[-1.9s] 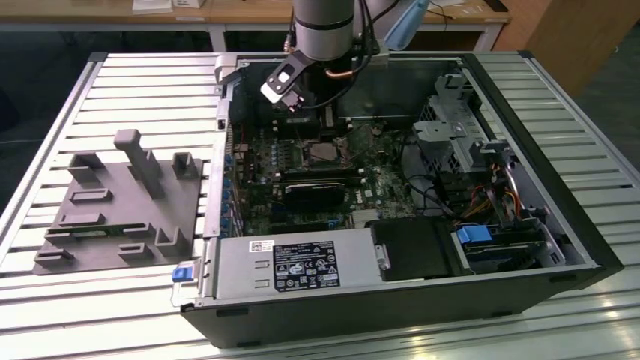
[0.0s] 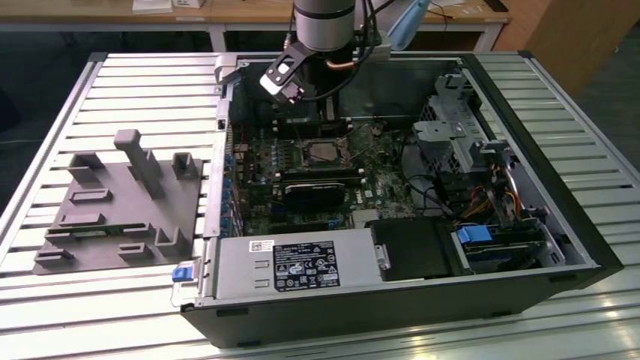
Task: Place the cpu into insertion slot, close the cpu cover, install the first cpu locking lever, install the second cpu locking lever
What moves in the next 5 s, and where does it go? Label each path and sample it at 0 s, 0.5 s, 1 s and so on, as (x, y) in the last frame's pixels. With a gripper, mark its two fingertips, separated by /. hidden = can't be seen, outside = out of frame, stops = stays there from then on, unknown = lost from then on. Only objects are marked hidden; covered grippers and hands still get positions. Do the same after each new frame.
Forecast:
gripper: (328, 140)/(328, 140) (328, 139)/(328, 139) (328, 137)/(328, 137) (328, 137)/(328, 137) (332, 136)/(332, 136) (338, 136)/(338, 136) (344, 136)/(344, 136) (351, 135)/(351, 135) (357, 135)/(357, 135) (364, 135)/(364, 134) (370, 134)/(370, 134)

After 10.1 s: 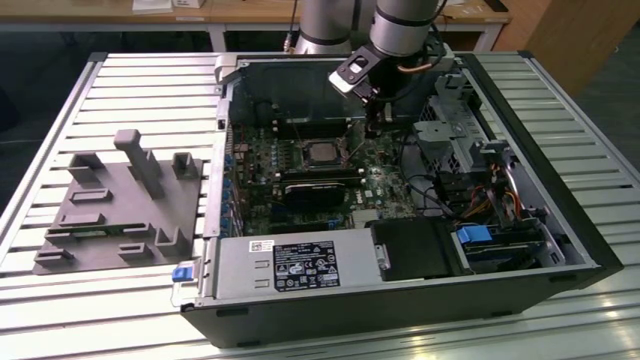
metal CPU socket cover: (356, 139) (351, 138) (345, 137) (333, 145) (324, 151) stops
gripper: (368, 141)/(368, 141) (361, 142)/(361, 142) (353, 142)/(353, 142) (347, 142)/(347, 142) (344, 142)/(344, 142) (341, 143)/(341, 143) (338, 143)/(338, 143) (335, 144)/(334, 144) (332, 145)/(332, 145) stops

